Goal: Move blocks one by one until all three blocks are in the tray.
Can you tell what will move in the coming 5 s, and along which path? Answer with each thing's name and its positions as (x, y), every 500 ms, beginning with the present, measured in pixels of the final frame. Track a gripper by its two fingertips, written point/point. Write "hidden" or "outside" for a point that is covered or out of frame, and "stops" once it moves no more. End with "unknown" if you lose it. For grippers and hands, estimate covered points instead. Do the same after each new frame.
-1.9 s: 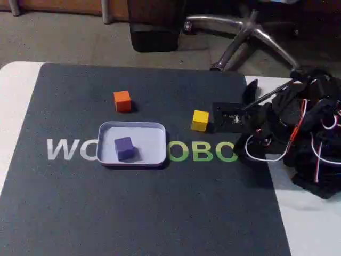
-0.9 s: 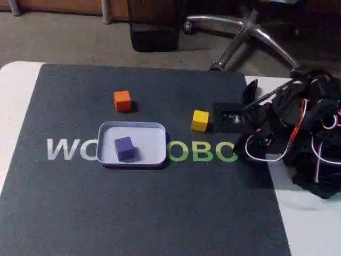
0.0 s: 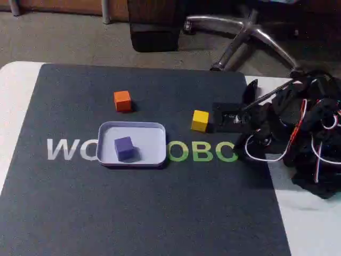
gripper: (234, 153)/(234, 153) (234, 153)/(234, 153) (234, 153)/(234, 153) (234, 153)/(234, 153) (234, 160)/(234, 160) (216, 131)/(216, 131) (233, 105)/(233, 105) (220, 97)/(220, 97) (206, 102)/(207, 114) (203, 97)/(204, 111) (212, 109)/(215, 125)

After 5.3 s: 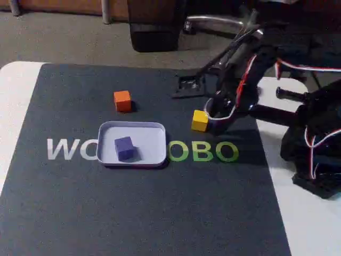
yellow cube: (200, 121) (200, 121) (200, 121) (200, 120) (200, 119) (200, 118) (183, 122) (149, 133) (150, 136) stops
gripper: (208, 120)/(212, 137) (192, 117)/(190, 133) (195, 108)/(193, 125) (197, 108)/(195, 125) (197, 112)/(196, 129) (197, 112)/(196, 123) (181, 114)/(180, 125) (147, 126)/(147, 138) (145, 123)/(144, 138) (143, 120)/(141, 139) (127, 87)/(121, 103)

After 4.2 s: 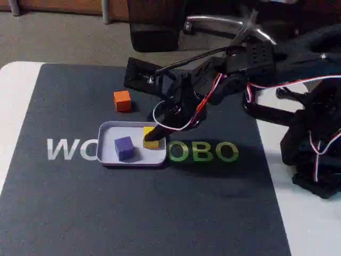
gripper: (145, 122)/(144, 140) (138, 107)/(134, 125) (126, 79)/(118, 94) (126, 82)/(118, 95) (124, 78)/(116, 92) (121, 89)/(120, 107) (114, 86)/(112, 104) (119, 87)/(118, 106) (122, 90)/(123, 109) (123, 92)/(124, 103) (117, 97)/(118, 108)

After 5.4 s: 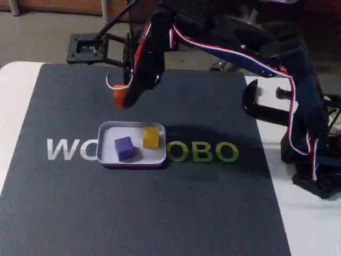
orange cube: (121, 97) (121, 109) (121, 112) (119, 121) (116, 135) (116, 138) stops
gripper: (124, 92)/(125, 104) (124, 106)/(126, 118) (124, 108)/(126, 119) (123, 107)/(126, 120) (123, 107)/(127, 123) (130, 107)/(132, 124) (152, 102)/(156, 120) (198, 109)/(206, 130) (226, 140)/(237, 161) (229, 161)/(236, 173) (236, 170)/(236, 170)

